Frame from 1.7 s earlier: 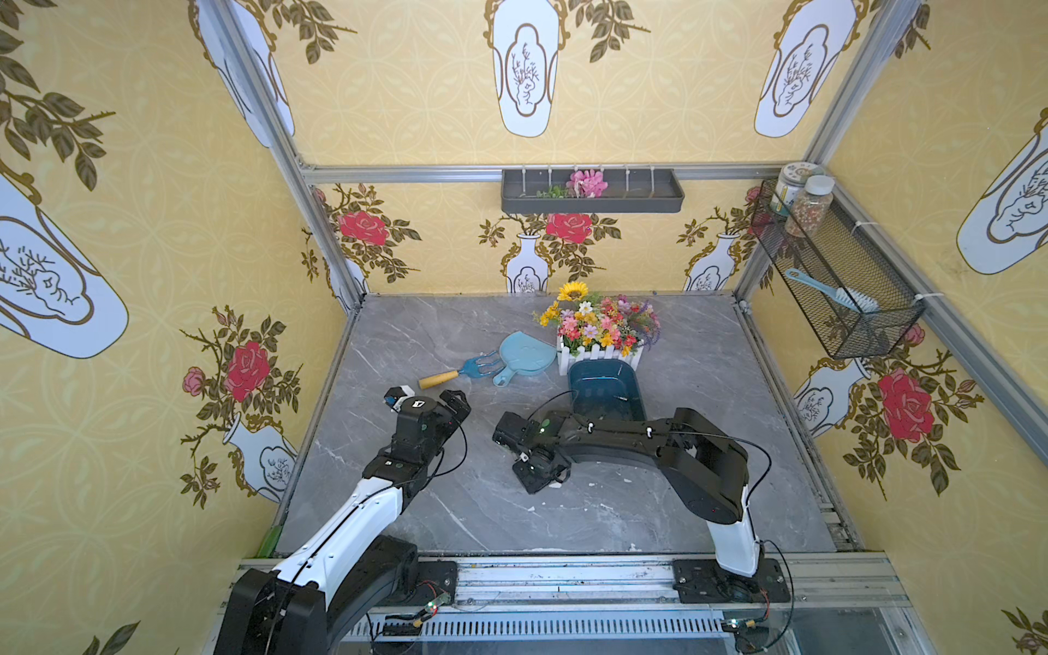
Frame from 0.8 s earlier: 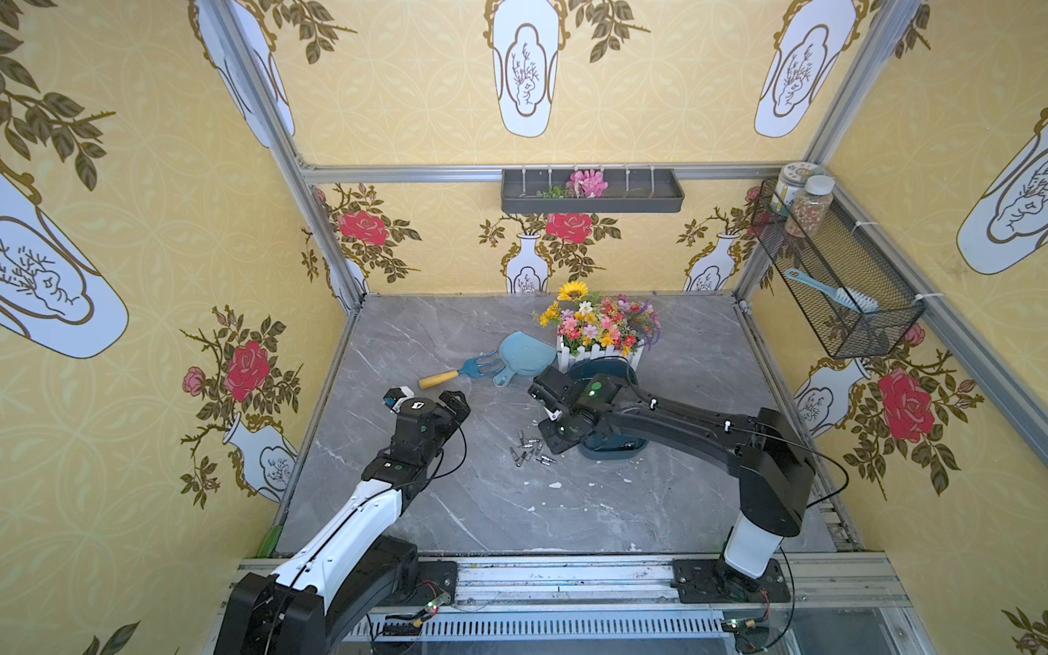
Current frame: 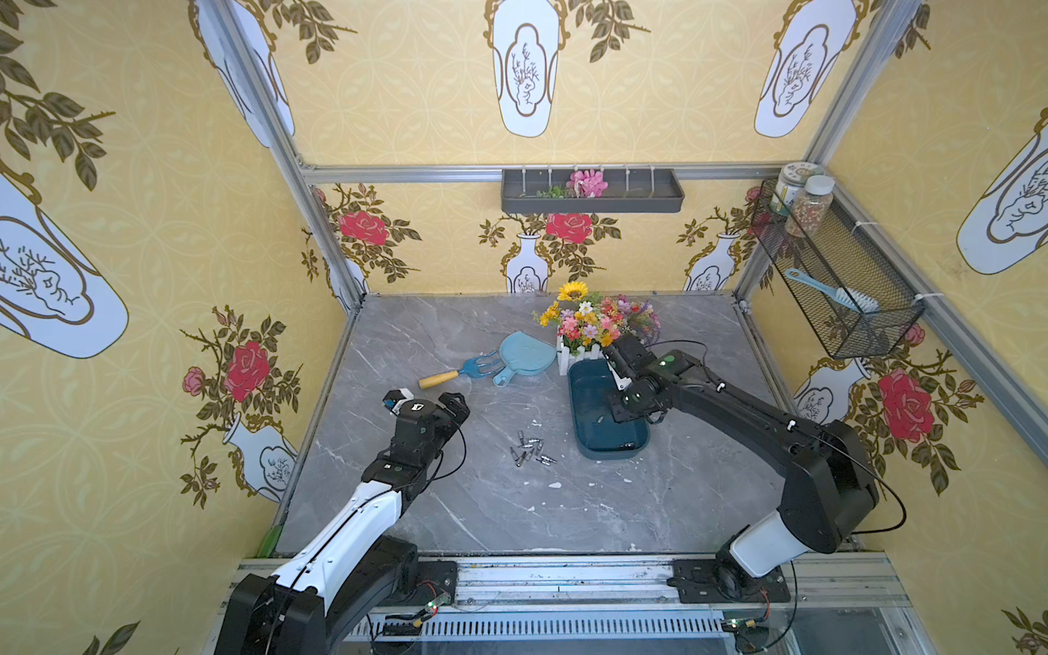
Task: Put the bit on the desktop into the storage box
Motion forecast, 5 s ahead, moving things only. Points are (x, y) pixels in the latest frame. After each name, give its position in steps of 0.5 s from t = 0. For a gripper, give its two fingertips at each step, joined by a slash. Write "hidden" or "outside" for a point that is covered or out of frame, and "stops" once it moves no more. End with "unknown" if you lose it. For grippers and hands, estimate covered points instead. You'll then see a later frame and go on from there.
robot's left gripper: (436, 425)/(461, 396) (437, 424)/(461, 395) (437, 424)/(461, 395) (438, 424)/(462, 395) (442, 419)/(469, 393) (468, 417)/(493, 402) (500, 423)/(523, 418) (511, 430)/(527, 429) stops
robot's right gripper: (620, 410)/(626, 409) (626, 413)/(632, 411) (625, 413)/(638, 409) (629, 408)/(652, 402) (641, 403)/(672, 397) (661, 394)/(706, 395) (663, 395)/(707, 399) stops

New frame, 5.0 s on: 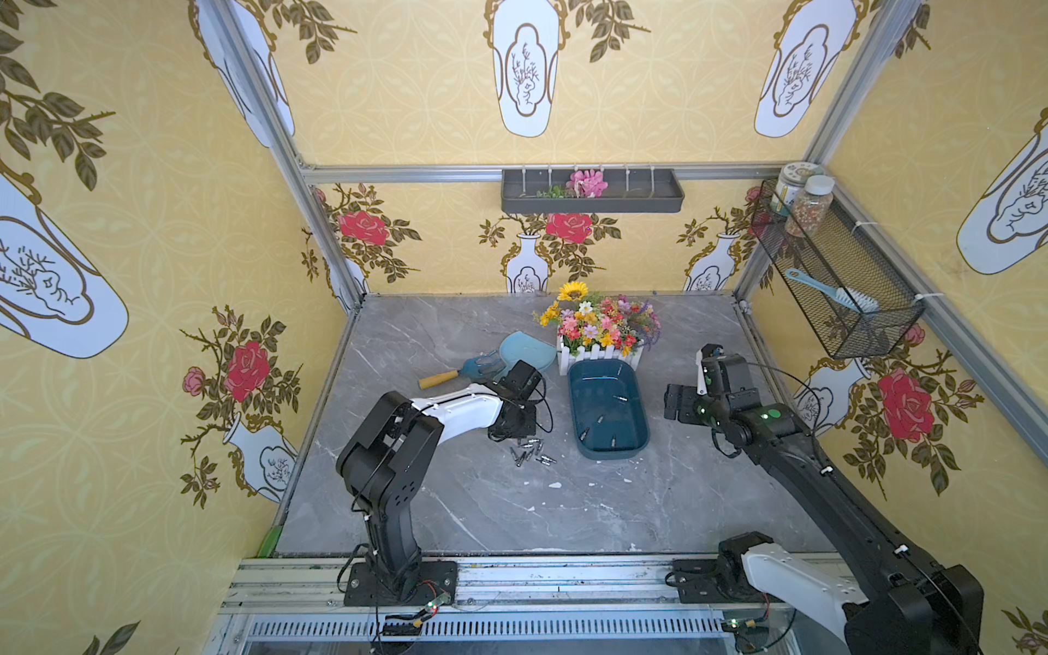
robot's left gripper: (518, 430)/(523, 430) (519, 423)/(525, 423) (515, 424)/(526, 425) (520, 424)/(532, 424) (523, 422)/(535, 423) (525, 421)/(530, 422) (528, 419)/(533, 419) (566, 392)/(572, 393) (606, 394)/(612, 396) (608, 403)/(614, 405) (606, 405)/(613, 407)

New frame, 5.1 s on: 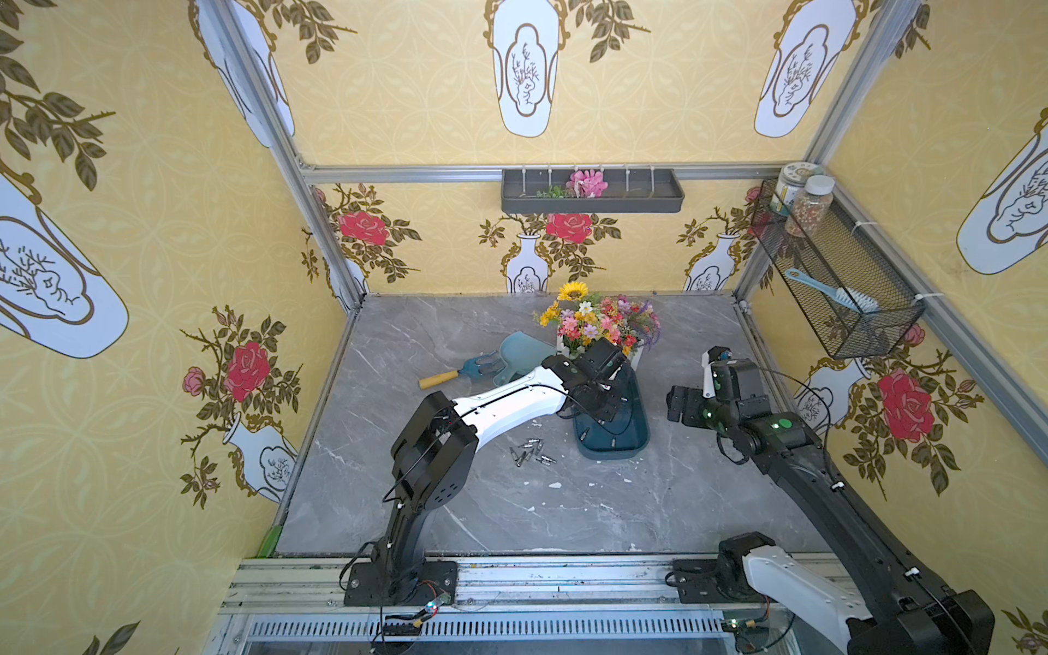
robot's left gripper: (602, 405)/(613, 409) (575, 398)/(602, 409) (517, 385)/(561, 393) (460, 398)/(498, 385) (428, 416)/(456, 390) stops
robot's right gripper: (669, 397)/(713, 404) (663, 395)/(705, 400) (635, 393)/(671, 394) (579, 426)/(610, 410) (546, 452)/(566, 434) (537, 466)/(549, 453) (540, 468)/(548, 459) (541, 470)/(548, 462) (542, 469)/(546, 465) (543, 467)/(547, 462) (543, 455)/(547, 451)

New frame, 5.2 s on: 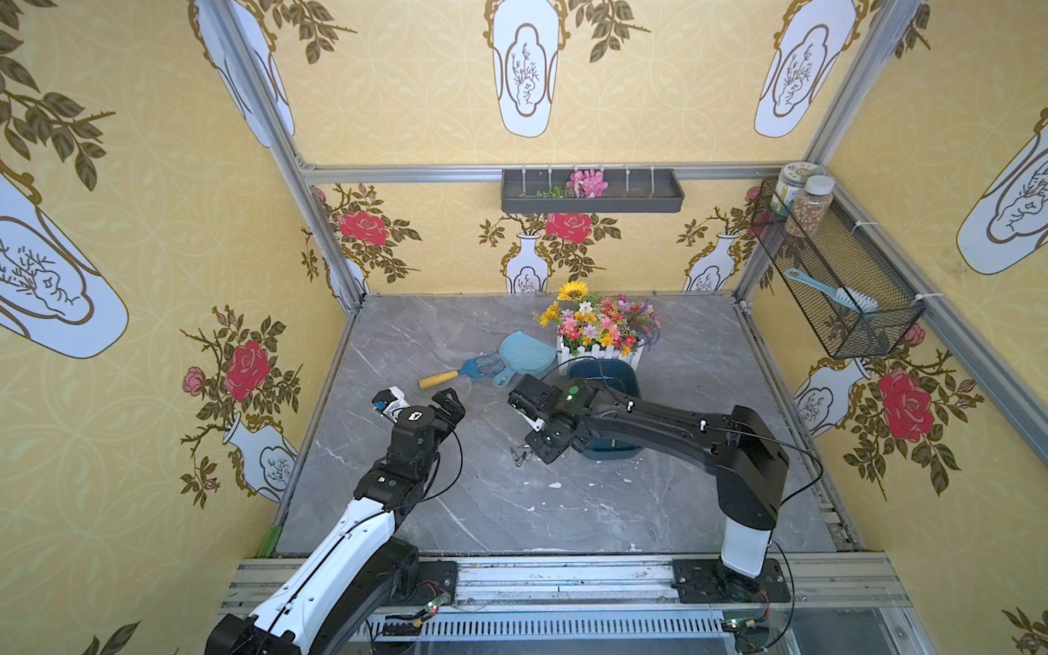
robot's right gripper: (545, 445)/(550, 440) (582, 415)/(587, 411) (617, 414)/(622, 411) (621, 415)/(626, 412) (616, 416)/(634, 408) (598, 421)/(635, 400) (550, 425)/(585, 400) (537, 437)/(565, 416) (552, 439)/(571, 427) (558, 444)/(571, 435) (558, 442)/(563, 440)

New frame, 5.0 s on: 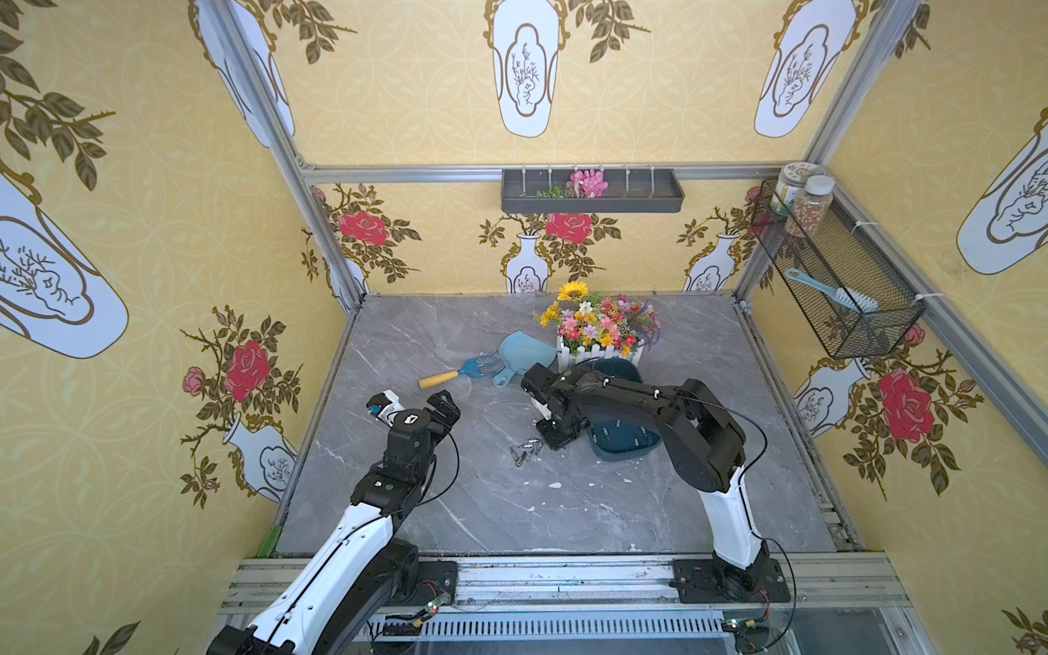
robot's left gripper: (420, 421)/(446, 393) (420, 421)/(446, 393) (420, 422)/(446, 393) (420, 423)/(447, 394) (422, 423)/(449, 394) (423, 423)/(449, 394) (423, 423)/(449, 394) (424, 422)/(451, 394) (439, 403)/(467, 384) (462, 420)/(489, 407) (485, 436)/(511, 430)
robot's right gripper: (558, 442)/(563, 440) (558, 438)/(563, 435) (560, 425)/(565, 422) (585, 409)/(590, 407) (621, 406)/(627, 404) (626, 410)/(632, 409) (625, 412)/(637, 409) (625, 409)/(651, 403) (641, 395)/(681, 390) (670, 384)/(712, 389) (671, 382)/(712, 387)

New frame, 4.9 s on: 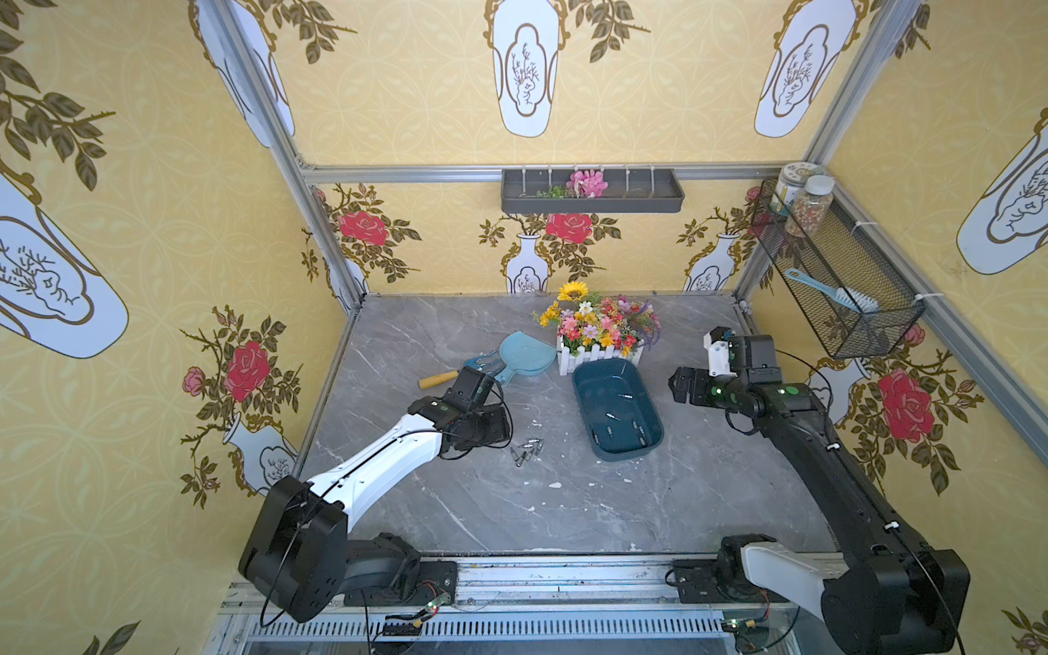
robot's left gripper: (482, 435)/(508, 428) (497, 445)/(515, 442) (505, 453)/(520, 451) (507, 456)/(519, 455) (508, 458)/(517, 458) (507, 457)/(514, 457) (511, 450)/(517, 449) (539, 414)/(545, 414) (580, 396)/(587, 397) (611, 399)/(618, 400) (617, 403)/(623, 405)

